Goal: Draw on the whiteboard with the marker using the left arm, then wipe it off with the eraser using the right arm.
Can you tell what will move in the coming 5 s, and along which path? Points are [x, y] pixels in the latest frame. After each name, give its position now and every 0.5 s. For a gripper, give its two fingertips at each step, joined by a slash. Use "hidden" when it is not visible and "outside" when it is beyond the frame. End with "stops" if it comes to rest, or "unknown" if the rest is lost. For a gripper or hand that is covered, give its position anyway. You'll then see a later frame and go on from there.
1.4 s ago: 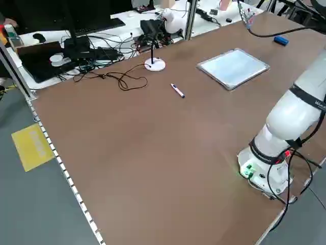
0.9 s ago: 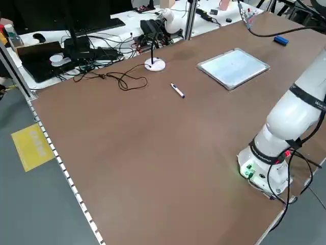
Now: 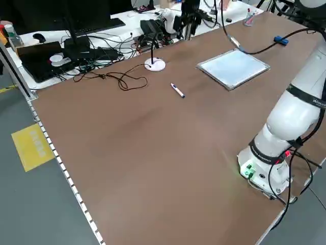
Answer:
white marker with blue ends: [177, 90] [177, 90] [177, 90] [177, 90] [177, 90] [177, 90] [177, 90] [177, 90] [178, 88] [184, 82] [205, 66]
left gripper: [179, 37]/[193, 34] [177, 54]/[190, 51] [175, 71]/[187, 67] [173, 83]/[184, 79] [172, 87]/[181, 85] [173, 91]/[182, 88] [175, 92]/[182, 89] [176, 92]/[180, 90] [177, 89]/[181, 87] [182, 83]/[186, 81] [204, 67]/[207, 65]

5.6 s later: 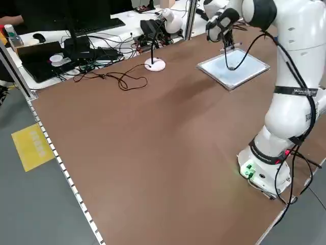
left gripper: [229, 48]/[232, 46] [240, 44]/[244, 42] [241, 47]/[244, 46] [241, 51]/[245, 49] [241, 53]/[244, 52] [240, 54]/[243, 53] [238, 56]/[242, 54] [237, 57]/[241, 56] [236, 58]/[240, 57] stops

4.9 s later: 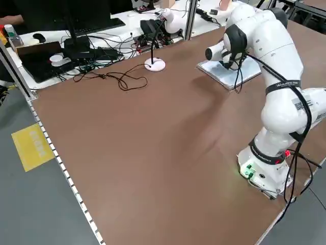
left gripper: [235, 60]/[239, 59] [234, 60]/[238, 59] [233, 60]/[237, 59] [232, 60]/[236, 59] [231, 59]/[234, 58] [229, 57]/[233, 56] [227, 50]/[230, 49] [225, 43]/[228, 42] [217, 43]/[220, 41] [202, 53]/[205, 51] [190, 63]/[193, 60]

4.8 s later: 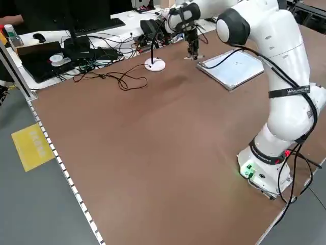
white marker with blue ends: [194, 57] [188, 67] [182, 76] [178, 83] [178, 85] [178, 87] stops
left gripper: [193, 59]/[196, 57] [187, 68]/[190, 66] [181, 78]/[184, 75] [178, 85]/[181, 82] [177, 87]/[182, 84] [177, 89]/[183, 86] [175, 80]/[184, 78] [173, 66]/[184, 63] [171, 51]/[183, 48] [177, 28]/[190, 25] [181, 14]/[195, 11]
right gripper: outside outside outside [286, 28]/[293, 33] [283, 30]/[291, 35] [281, 33]/[288, 37] [280, 35]/[286, 39] [279, 36]/[285, 40] [278, 37]/[284, 41] stops

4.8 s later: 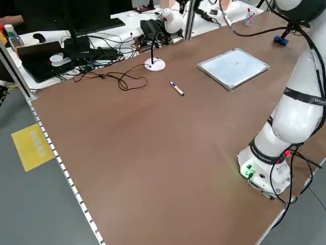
blue eraser: [281, 40] [280, 40] [280, 40] [278, 40] [270, 37] [262, 34] [255, 32] [252, 37] [250, 43] [248, 47] [247, 51]
right gripper: [279, 38]/[282, 40] [279, 38]/[282, 40] [278, 38]/[281, 40] [276, 37]/[279, 39] [268, 34]/[271, 36] [260, 31]/[263, 33] [253, 29]/[256, 31] [250, 34]/[253, 36] [248, 40]/[251, 42] [247, 44]/[250, 46] [245, 48]/[249, 50]

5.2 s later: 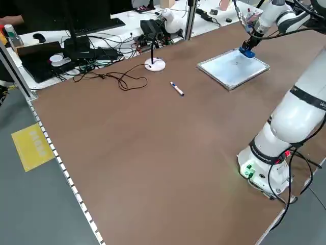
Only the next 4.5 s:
blue eraser: [247, 53] [246, 56] [246, 60] [243, 61] [241, 61] [239, 61] [237, 61] [239, 60] [242, 60] [246, 59]
right gripper: [244, 50]/[248, 52] [244, 53]/[247, 55] [243, 56]/[247, 59] [241, 58]/[244, 60] [238, 58]/[242, 60] [236, 58]/[240, 60] [235, 58]/[238, 60] [236, 57]/[240, 59] [240, 57]/[243, 59] [243, 56]/[247, 58]

